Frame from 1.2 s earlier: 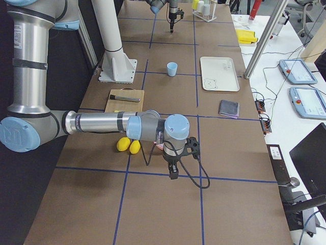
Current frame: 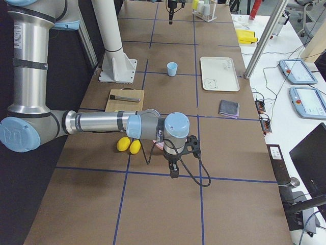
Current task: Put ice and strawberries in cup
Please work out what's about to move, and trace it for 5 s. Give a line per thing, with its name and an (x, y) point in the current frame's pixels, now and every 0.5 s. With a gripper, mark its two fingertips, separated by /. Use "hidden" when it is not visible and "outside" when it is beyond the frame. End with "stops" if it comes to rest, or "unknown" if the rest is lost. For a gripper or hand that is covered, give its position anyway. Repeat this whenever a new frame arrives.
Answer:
small red strawberry: (171, 23) (173, 26) (172, 36) (173, 48) (174, 59) (174, 62) (174, 64) hidden hidden hidden hidden
right gripper (background arm): (171, 24)/(171, 23) (173, 27)/(173, 25) (172, 37)/(172, 35) (173, 49)/(173, 47) (174, 60)/(174, 59) (174, 63)/(174, 62) (174, 65)/(174, 63) (179, 49)/(179, 48) (183, 37)/(184, 36) outside outside

